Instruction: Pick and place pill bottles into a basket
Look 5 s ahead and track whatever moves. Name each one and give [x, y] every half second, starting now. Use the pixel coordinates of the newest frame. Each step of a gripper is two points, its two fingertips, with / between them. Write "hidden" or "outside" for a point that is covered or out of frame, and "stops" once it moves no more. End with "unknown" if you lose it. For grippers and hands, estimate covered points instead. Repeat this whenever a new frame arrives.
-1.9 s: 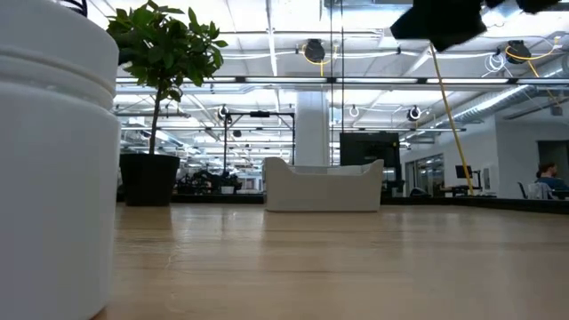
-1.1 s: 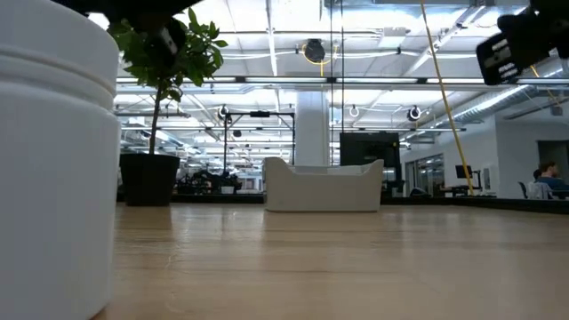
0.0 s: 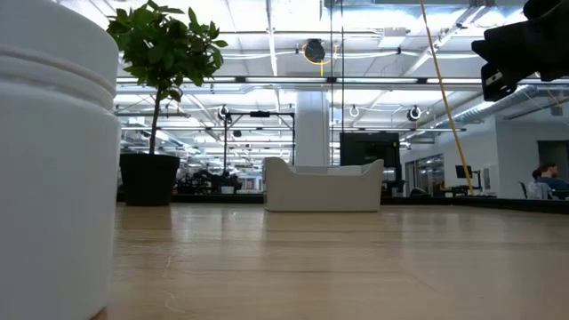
white pill bottle: [43, 162] [43, 162] [43, 162] [43, 162] [43, 162] [49, 163] [135, 116] [269, 48] [316, 63] [316, 116] [315, 154]
robot's left gripper: outside outside [193, 31]/outside [187, 67]/outside [186, 123]/[90, 10] [193, 113]/[151, 59] [245, 70]/[227, 27] outside [322, 50]/[328, 41] [312, 102]/[319, 97] [315, 144]/[322, 141]

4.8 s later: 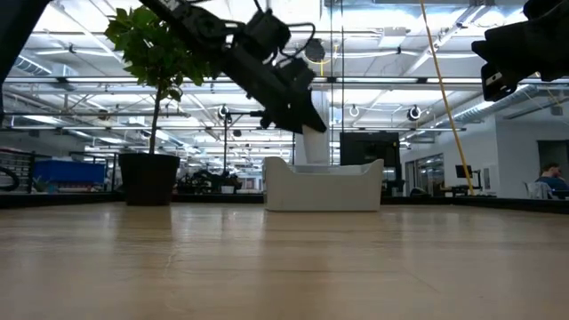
white pill bottle: [316, 148] [314, 164] [313, 180] [315, 187] stops
robot's left gripper: [316, 131]/[324, 127] [314, 150]/[323, 147] [314, 161]/[323, 159] [315, 168]/[323, 166] [314, 159]/[325, 156] [252, 93]/[258, 84] outside outside outside outside outside

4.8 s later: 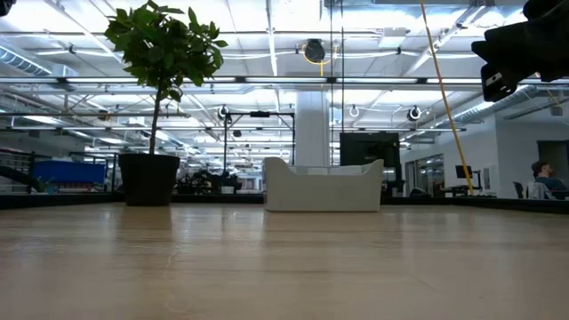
white pill bottle: hidden hidden hidden hidden hidden [84, 160] [204, 133] [257, 118] [275, 121] [322, 138] [326, 160]
robot's left gripper: outside outside outside outside [5, 154]/outside [113, 140]/[107, 134] [218, 113]/[223, 106] [257, 104]/[264, 94] [269, 97]/[274, 86] [320, 119]/[327, 113] [330, 139]/[338, 136]

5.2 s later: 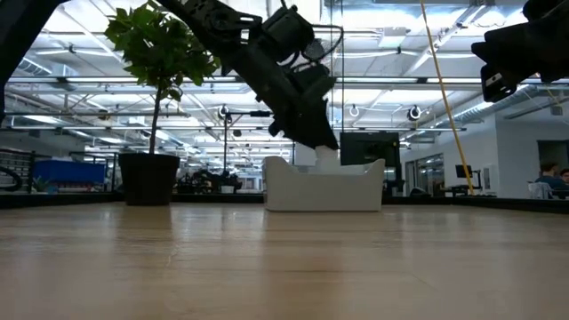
white pill bottle: [328, 169] [329, 175] [329, 181] [330, 188] stops
robot's left gripper: [327, 146]/[336, 143] [325, 159]/[334, 157] [323, 158]/[336, 154] [316, 112]/[316, 112] [281, 55]/[281, 54] [182, 62]/[180, 60] [155, 80]/[154, 78] [142, 65]/[140, 64] [130, 63]/[129, 62] stops
robot's right gripper: [484, 38]/[473, 46] [484, 38]/[473, 46] [484, 38]/[473, 46] [484, 38]/[473, 47] [483, 38]/[473, 47] [491, 32]/[479, 40] [481, 43]/[472, 49] [489, 28]/[479, 36] [490, 37]/[479, 44] [470, 59]/[461, 65] [455, 75]/[448, 81]

